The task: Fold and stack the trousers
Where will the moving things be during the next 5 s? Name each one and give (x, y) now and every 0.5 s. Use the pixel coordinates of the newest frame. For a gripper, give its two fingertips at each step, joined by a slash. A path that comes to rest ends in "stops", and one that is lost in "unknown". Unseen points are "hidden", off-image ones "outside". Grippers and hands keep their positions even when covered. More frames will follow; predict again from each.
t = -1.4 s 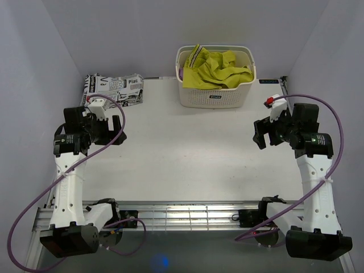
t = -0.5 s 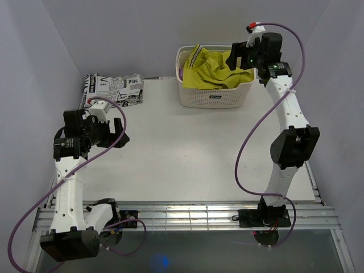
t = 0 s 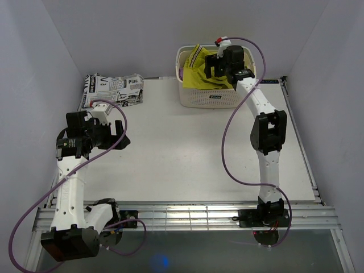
yellow-green trousers: (215, 71) (217, 62) (219, 53) (225, 52) (227, 99) (224, 132) (223, 131) (223, 131) (220, 129) (215, 150) (219, 148)
robot's left gripper: (112, 139)/(130, 141) (112, 139)/(129, 140) (112, 140)/(129, 140) (109, 140)/(127, 139) (108, 136)/(126, 135) (110, 136)/(127, 135) (113, 136)/(130, 136) (113, 136)/(130, 136) (113, 137)/(130, 137) (112, 133)/(129, 132) (118, 124)/(134, 127)
robot's right gripper: (206, 71)/(221, 67) (206, 74)/(220, 70) (215, 60)/(215, 60) outside outside (220, 116)/(236, 103) (229, 76)/(247, 66) (216, 86)/(229, 81) (217, 85)/(218, 84) (213, 73)/(213, 72) (208, 125)/(208, 125)

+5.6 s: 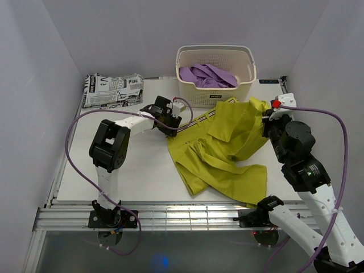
yellow-green trousers: (222, 150) (179, 155) (179, 161) (179, 162) (179, 162) (178, 160) (170, 158) (166, 159) (164, 158) (161, 154) (158, 152)
robot's left gripper: (170, 131)/(175, 135) (125, 149)/(125, 149) (116, 163)/(122, 165) (118, 150)/(129, 152) (121, 147)/(133, 149) (128, 150)/(135, 152) (110, 151)/(110, 151) (90, 155)/(90, 155) (85, 153)/(85, 153) (77, 155)/(77, 155) (78, 154)/(78, 154)
robot's right gripper: (265, 112)/(266, 112) (250, 124)/(252, 123) (230, 136)/(242, 122) (231, 180)/(239, 171) (228, 179)/(233, 174) (231, 169)/(231, 169) (269, 160)/(269, 160) (282, 157)/(282, 157) (288, 158)/(288, 158) (286, 157)/(286, 157) (238, 162)/(240, 160)

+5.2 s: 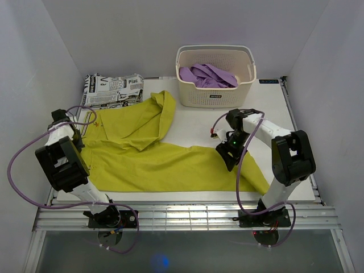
yellow-green trousers: (158, 152) (158, 152) (158, 152) (159, 151) (162, 151) (163, 155) stops
robot's left gripper: (78, 154)/(78, 154) (81, 153)/(81, 153) (83, 152)/(83, 152) (83, 153)/(83, 153) (85, 153)/(85, 153) (79, 153)/(79, 153) (73, 141)/(85, 141) (139, 104)/(150, 106) (96, 121)/(103, 119) (99, 126)/(104, 124) (101, 128)/(105, 125)
robot's right gripper: (229, 170)/(236, 164) (255, 156)/(263, 151) (251, 166)/(259, 163) (255, 163)/(255, 163) (280, 161)/(280, 161) (293, 159)/(293, 159) (286, 153)/(297, 150) (260, 136)/(268, 134) (260, 141)/(269, 139) (260, 144)/(268, 141) (260, 144)/(268, 142)

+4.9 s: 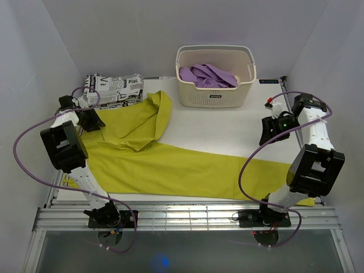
yellow-green trousers: (164, 158) (164, 158) (164, 157) (164, 157) (166, 158) (167, 158) (168, 158) (171, 156) (177, 157) (178, 159) (179, 161)
robot's left gripper: (100, 128)/(105, 125) (101, 130)/(107, 125) (106, 126)/(106, 126) (128, 94)/(128, 94) (178, 108)/(178, 108) (186, 108)/(186, 108) (187, 111)/(187, 111) (111, 109)/(116, 105) (105, 144)/(111, 140) (103, 143)/(109, 140) (102, 142)/(109, 140)
robot's right gripper: (260, 144)/(268, 142) (260, 145)/(268, 143) (260, 145)/(268, 143) (251, 121)/(260, 119) (203, 121)/(211, 115) (185, 120)/(194, 117) (182, 116)/(183, 116) (220, 101)/(220, 101) (282, 107)/(282, 107) (294, 118)/(297, 118) (290, 118)/(302, 117)

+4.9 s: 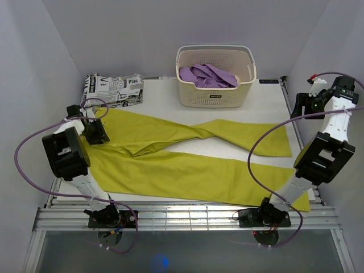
robot's left gripper: (102, 143)/(108, 140) (126, 108)/(133, 112) (174, 136)/(177, 143) (173, 141)/(173, 142) (172, 143)/(172, 143) (161, 137)/(161, 137) (160, 145)/(160, 145) (175, 117)/(178, 124) (180, 130)/(182, 136) (182, 129)/(183, 135) (181, 134)/(181, 134)
robot's right gripper: (291, 117)/(304, 117) (274, 150)/(281, 143) (271, 155)/(276, 147) (271, 154)/(273, 150) (276, 139)/(276, 139) (284, 128)/(284, 128) (277, 141)/(284, 135) (282, 138)/(293, 128) (286, 145)/(293, 135) (288, 142)/(288, 142) (295, 129)/(295, 129)

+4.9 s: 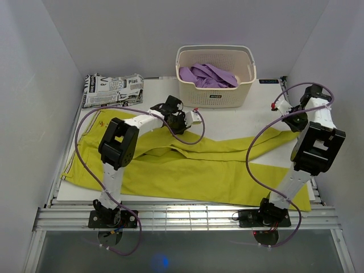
yellow-green trousers: (177, 162) (177, 162) (177, 162) (176, 162) (174, 160) (174, 160) (174, 159) (174, 159) (178, 159) (178, 156) (177, 152)
robot's left gripper: (183, 133)/(183, 133) (170, 116)/(170, 116) (179, 118)/(184, 128) (182, 133)/(182, 133) (169, 127)/(169, 127) (167, 124)/(167, 124) (167, 124)/(167, 124) (167, 121)/(167, 121) (154, 119)/(154, 119) (163, 110)/(163, 110) (153, 99)/(166, 108)
robot's right gripper: (293, 131)/(293, 131) (292, 134)/(301, 121) (289, 136)/(298, 124) (290, 136)/(299, 124) (286, 135)/(294, 123) (277, 126)/(283, 113) (269, 131)/(273, 120) (277, 122)/(277, 121) (291, 128)/(291, 128) (290, 119)/(290, 119) (284, 127)/(294, 114)

